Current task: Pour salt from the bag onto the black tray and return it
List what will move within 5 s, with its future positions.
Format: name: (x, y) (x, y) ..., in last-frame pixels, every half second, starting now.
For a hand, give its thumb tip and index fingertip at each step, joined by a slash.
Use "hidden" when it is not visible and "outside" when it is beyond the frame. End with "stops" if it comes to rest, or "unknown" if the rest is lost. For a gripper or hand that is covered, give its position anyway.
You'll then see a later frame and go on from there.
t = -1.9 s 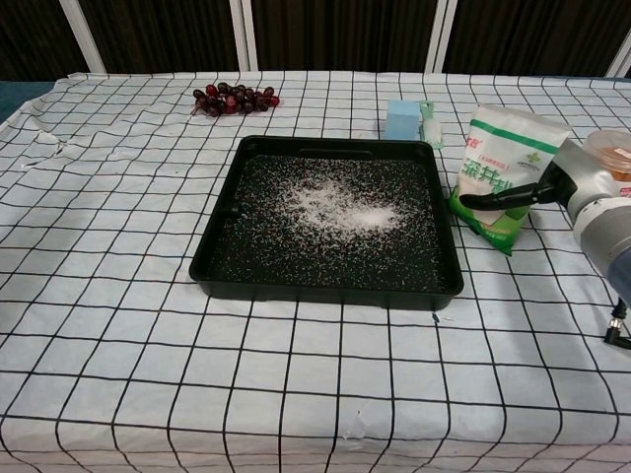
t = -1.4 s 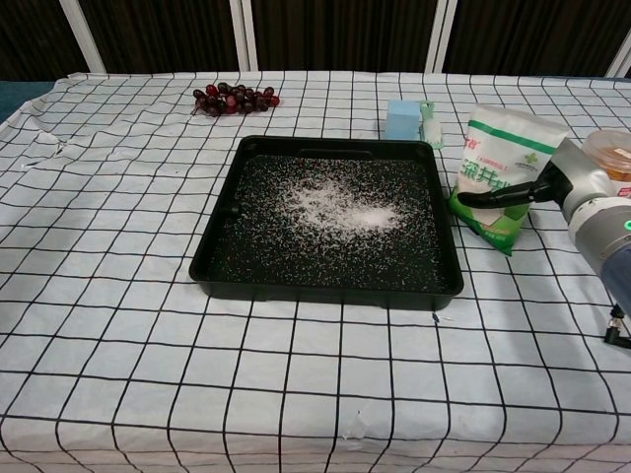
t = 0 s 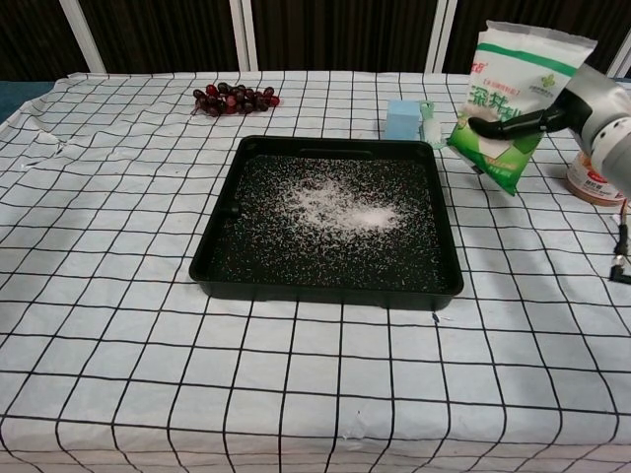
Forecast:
green and white salt bag: (514, 104) (473, 111) (441, 135) (425, 143) (418, 142) (421, 142) (424, 136) (419, 131) (417, 128) (420, 122) (422, 120)
five-fingered robot hand: (469, 122)/(490, 98) (443, 145)/(455, 113) (426, 178)/(425, 138) (422, 185)/(411, 146) (422, 182)/(407, 145) (427, 178)/(411, 143) (432, 169)/(414, 138) (427, 162)/(410, 133) (422, 157)/(408, 129) (425, 150)/(411, 123) (427, 147)/(413, 121)

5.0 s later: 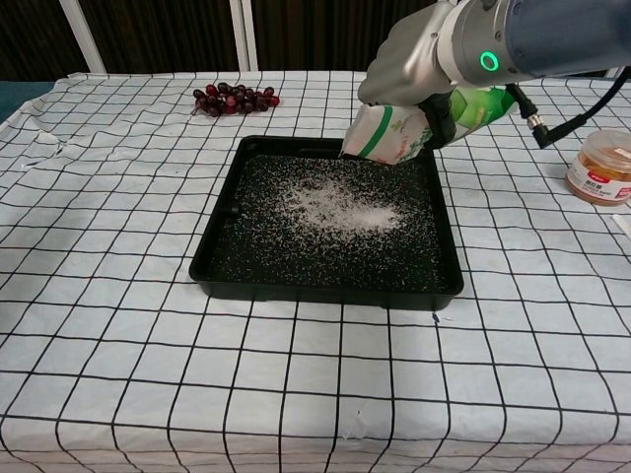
green and white salt bag: (422, 120) (421, 126) (418, 131) (401, 139) (389, 128) (426, 88) (489, 78) (506, 123) (486, 164) (483, 172) (478, 176)
five-fingered robot hand: (427, 147)/(413, 121) (428, 152)/(413, 126) (425, 157)/(410, 131) (398, 166)/(391, 134) (373, 157)/(376, 122) (401, 109)/(413, 83) (458, 94)/(475, 71) (475, 138)/(493, 110) (458, 172)/(476, 130) (465, 181)/(476, 119) (516, 192)/(512, 118)

